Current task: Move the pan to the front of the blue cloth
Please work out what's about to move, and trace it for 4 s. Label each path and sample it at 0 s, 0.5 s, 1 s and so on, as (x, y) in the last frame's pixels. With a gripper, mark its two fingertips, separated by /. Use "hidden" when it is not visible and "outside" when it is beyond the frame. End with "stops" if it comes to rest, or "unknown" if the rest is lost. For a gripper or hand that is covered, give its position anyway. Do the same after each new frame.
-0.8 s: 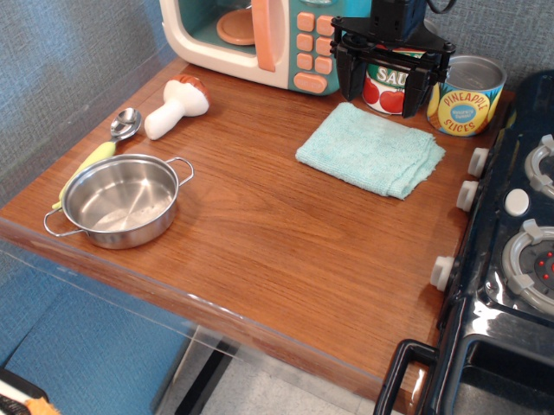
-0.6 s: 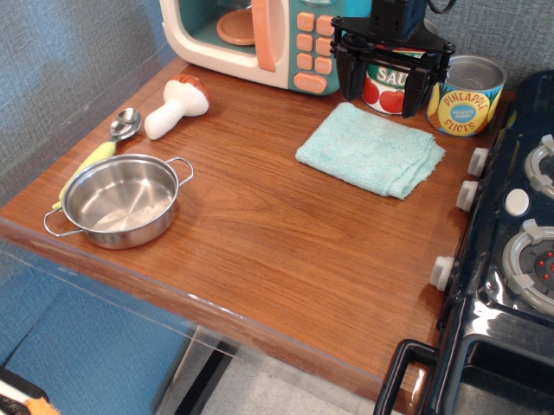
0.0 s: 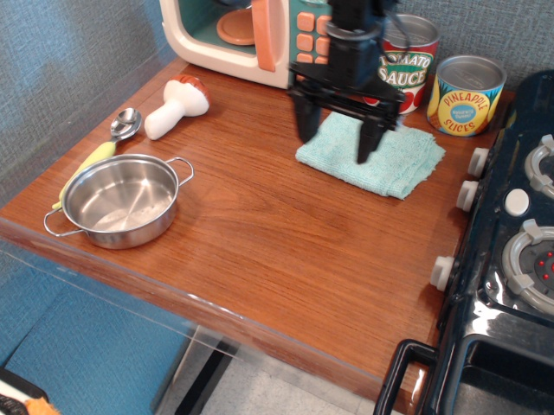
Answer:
silver two-handled pan: (120, 201) (120, 201) (120, 201) (121, 201) (148, 208) (216, 220) (284, 233) (311, 241) (310, 245)
black robot gripper: (306, 142)/(362, 163) (206, 172)/(258, 196) (144, 201)/(195, 228) (145, 225)/(191, 250) (185, 231)/(209, 249) (252, 248)/(271, 265) (319, 265)/(332, 281) (331, 262)/(359, 287) (305, 247)/(364, 284)

